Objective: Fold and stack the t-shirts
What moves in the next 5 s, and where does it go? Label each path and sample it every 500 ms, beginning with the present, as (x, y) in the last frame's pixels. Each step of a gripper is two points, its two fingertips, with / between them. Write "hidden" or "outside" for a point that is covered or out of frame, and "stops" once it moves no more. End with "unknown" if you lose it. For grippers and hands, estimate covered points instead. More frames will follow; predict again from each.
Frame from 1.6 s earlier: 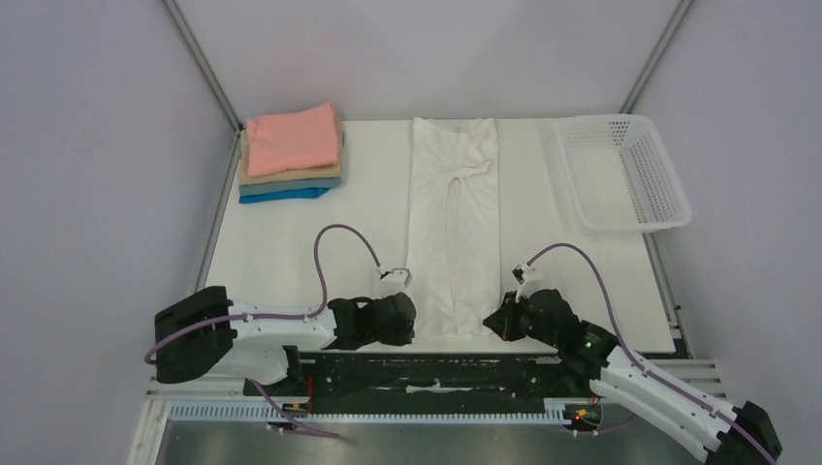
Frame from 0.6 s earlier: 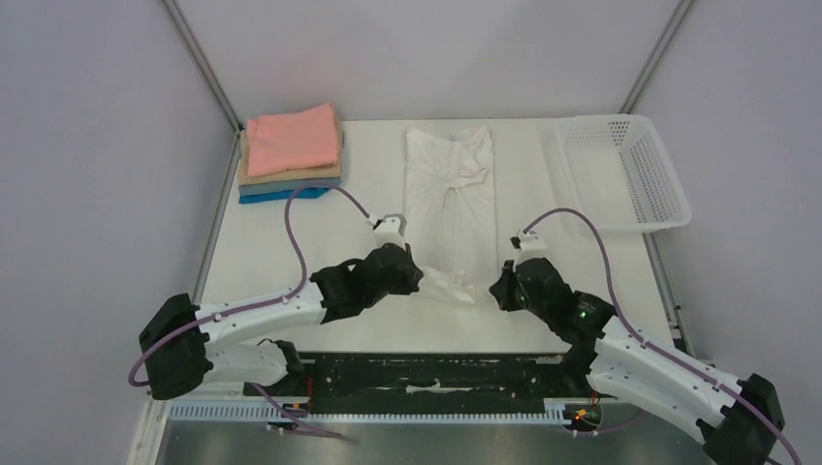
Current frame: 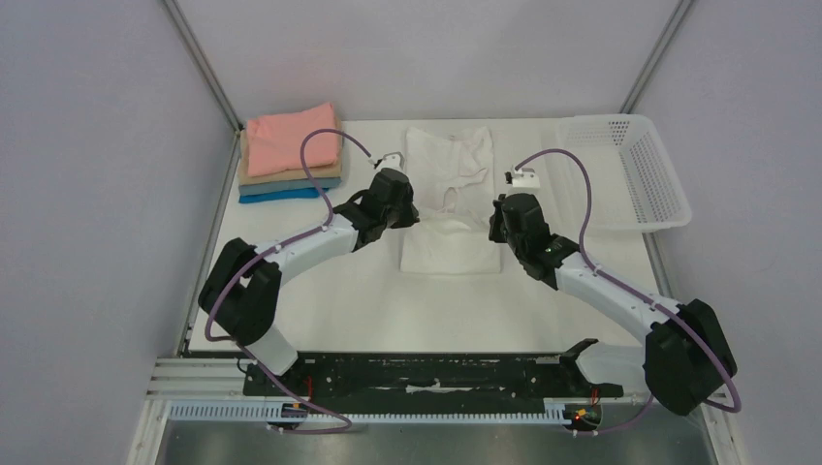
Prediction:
white t-shirt: (450, 200) (450, 198) (451, 195) (451, 195) (448, 197) (445, 203) (436, 223) (415, 265) (412, 257) (407, 231) (404, 222)
robot's left gripper: (416, 212)/(416, 212) (416, 199)/(416, 199) (403, 196)/(426, 191) (398, 242)/(421, 239) (403, 254)/(408, 252) (407, 254)/(408, 253) (400, 279)/(401, 279) (395, 343)/(396, 343) (398, 316)/(398, 316) (371, 241)/(372, 241) (352, 208)/(353, 208)
robot's right gripper: (493, 218)/(494, 218) (491, 200)/(492, 200) (470, 190)/(503, 191) (483, 240)/(515, 241) (486, 255)/(514, 259) (481, 264)/(490, 265) (486, 286)/(487, 286) (473, 331)/(473, 331) (479, 300)/(480, 299) (465, 215)/(466, 215) (439, 171)/(440, 171)

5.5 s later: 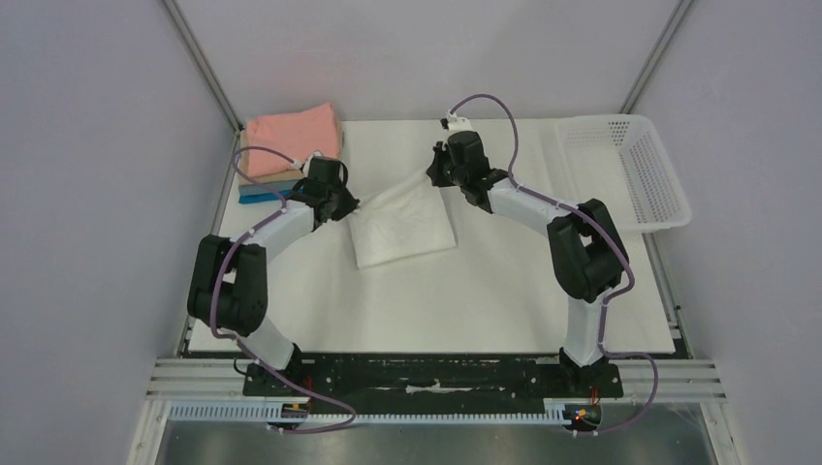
white t-shirt: (402, 222) (402, 220) (402, 220) (402, 219) (401, 217) (401, 213) (412, 204) (414, 198) (398, 189) (367, 155) (344, 128)
robot's left gripper: (355, 205)/(355, 205) (344, 197)/(365, 181) (364, 197)/(384, 184) (360, 199)/(382, 186) (349, 194)/(372, 181) (343, 245)/(364, 230) (377, 219)/(381, 216) (376, 205)/(376, 205) (355, 162)/(355, 162) (336, 114)/(336, 114) (319, 97)/(319, 97)
robot's right gripper: (432, 169)/(432, 169) (410, 161)/(439, 159) (393, 167)/(416, 162) (394, 176)/(418, 173) (409, 177)/(434, 170) (441, 228)/(468, 222) (462, 218)/(494, 211) (471, 219)/(504, 213) (479, 217)/(514, 211) (483, 217)/(519, 211) (484, 219)/(521, 214)

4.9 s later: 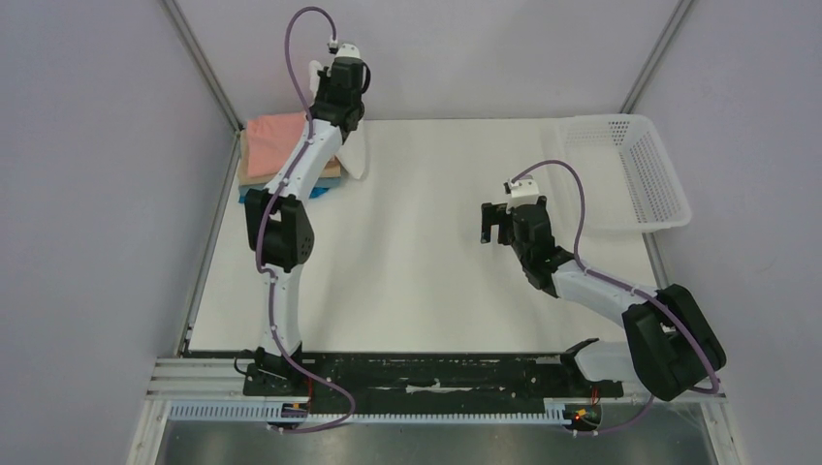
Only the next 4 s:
white t-shirt: (344, 128) (342, 124) (335, 119) (324, 121) (314, 130) (299, 130) stops
robot's left gripper: (320, 99)/(320, 99) (319, 82)/(319, 82) (306, 77)/(306, 77) (286, 92)/(286, 92) (272, 108)/(272, 108) (249, 128)/(249, 128) (226, 150)/(249, 138) (238, 167)/(261, 144) (308, 243)/(334, 232)
robot's right gripper: (484, 219)/(521, 214) (484, 220)/(520, 215) (484, 221)/(520, 216) (482, 220)/(518, 215) (481, 221)/(517, 215) (478, 222)/(513, 216) (478, 223)/(513, 217) (491, 228)/(527, 225) (508, 251)/(543, 253)

